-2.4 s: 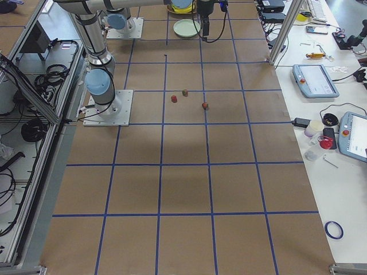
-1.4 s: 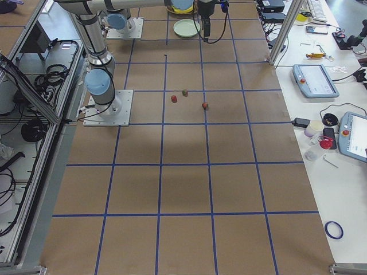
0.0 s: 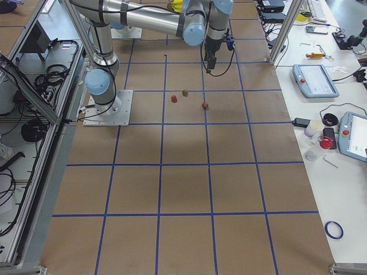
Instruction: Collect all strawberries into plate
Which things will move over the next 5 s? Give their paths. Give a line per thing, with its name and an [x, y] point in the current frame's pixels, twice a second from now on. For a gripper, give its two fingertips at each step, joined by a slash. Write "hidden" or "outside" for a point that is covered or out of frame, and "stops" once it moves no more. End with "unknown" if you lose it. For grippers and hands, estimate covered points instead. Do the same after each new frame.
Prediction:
red strawberry: [205, 105] [205, 105] [205, 105] [205, 105] [206, 101] [208, 95] [210, 90] [205, 78] [199, 65] [194, 56] hidden
robot's right gripper: [206, 62]/[208, 73] [201, 84]/[205, 95] [200, 92]/[204, 103] [203, 96]/[207, 107] [203, 100]/[207, 110] [204, 104]/[206, 108] [210, 92]/[211, 97] [206, 65]/[206, 69] [195, 55]/[196, 58] stops

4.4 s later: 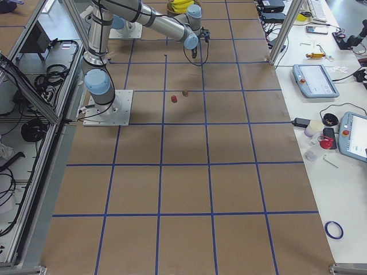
dark strawberry with green top: [185, 92] [185, 92] [185, 92] [185, 92] [185, 92] [185, 92] [185, 92] [189, 84] [191, 72] [191, 54] [188, 51]
robot's right gripper: [193, 54]/[193, 58] [194, 53]/[195, 59] [195, 49]/[196, 59] [193, 64]/[195, 73] [185, 81]/[188, 91] [183, 85]/[186, 96] [184, 87]/[186, 96] [186, 89]/[187, 93] [193, 68]/[194, 72] [192, 50]/[193, 54] [186, 49]/[187, 52]

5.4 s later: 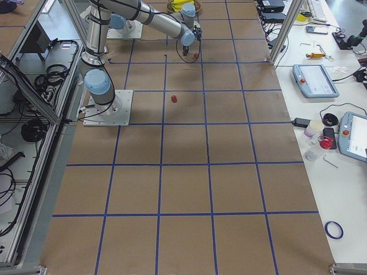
red strawberry: [174, 99] [174, 99] [174, 99] [174, 99] [174, 99] [174, 99] [176, 94] [181, 83] [187, 71] [191, 58] [194, 45]
robot's right gripper: [184, 50]/[184, 55] [184, 45]/[185, 55] [189, 53]/[190, 62] [186, 75]/[189, 85] [178, 89]/[181, 100] [174, 91]/[176, 101] [173, 96]/[175, 100] [178, 93]/[179, 97] [189, 73]/[189, 76] [193, 50]/[193, 53] [196, 42]/[196, 45]

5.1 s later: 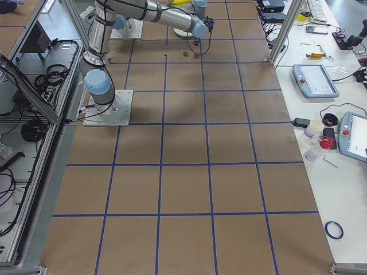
robot's left gripper: outside outside outside outside outside outside outside outside/[195, 5] [198, 15]/[199, 22] [197, 31]/[199, 38] [197, 42]/[198, 49]
robot's right gripper: [196, 42]/[195, 45] [192, 46]/[192, 49] [192, 41]/[192, 49] [196, 32]/[196, 43] [204, 29]/[203, 41] [204, 34]/[203, 44] [199, 33]/[198, 44] stops

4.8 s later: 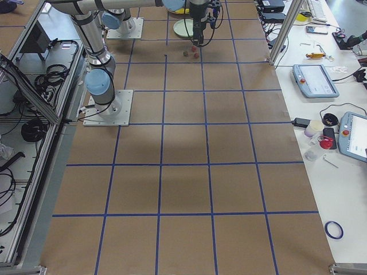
red strawberry: [194, 49] [194, 49] [194, 49] [194, 48] [192, 45] [190, 39] [187, 33] hidden hidden hidden hidden
robot's left gripper: [197, 39]/[199, 46] [194, 46]/[196, 53] [193, 46]/[194, 52] [193, 48]/[194, 51] [193, 38]/[194, 41] [189, 27]/[188, 31] [186, 27]/[185, 31] [191, 24]/[189, 32] [189, 35]/[189, 43] [187, 45]/[187, 53] [186, 50]/[186, 56]

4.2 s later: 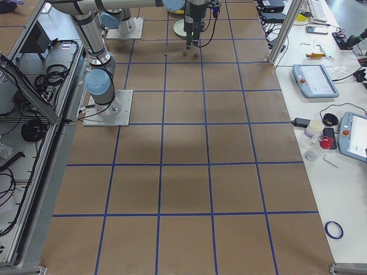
dark strawberry with green top: [185, 54] [185, 52] [186, 50] [186, 48] [185, 36] [185, 29] stops
robot's left gripper: [187, 40]/[187, 48] [187, 48]/[187, 55] [186, 51]/[186, 56] [187, 49]/[187, 52] [190, 35]/[190, 38] [188, 28]/[188, 32] [187, 28]/[186, 33] [193, 27]/[192, 36] [198, 39]/[198, 46] [198, 49]/[199, 56] [197, 54]/[198, 58]

